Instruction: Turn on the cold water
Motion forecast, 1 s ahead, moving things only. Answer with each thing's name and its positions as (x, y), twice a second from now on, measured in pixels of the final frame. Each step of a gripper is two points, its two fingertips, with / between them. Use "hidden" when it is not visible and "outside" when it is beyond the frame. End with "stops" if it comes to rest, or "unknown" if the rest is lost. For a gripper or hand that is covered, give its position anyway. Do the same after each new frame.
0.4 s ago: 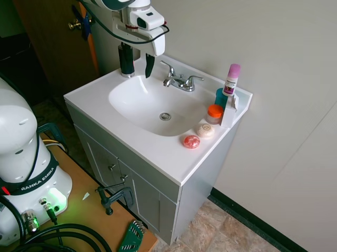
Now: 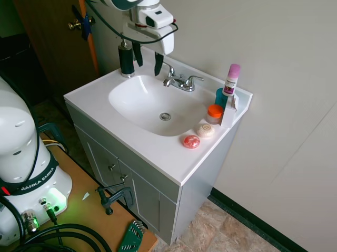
robot gripper: (141, 66)/(156, 76) (184, 69)/(198, 78) (197, 74)/(210, 81)

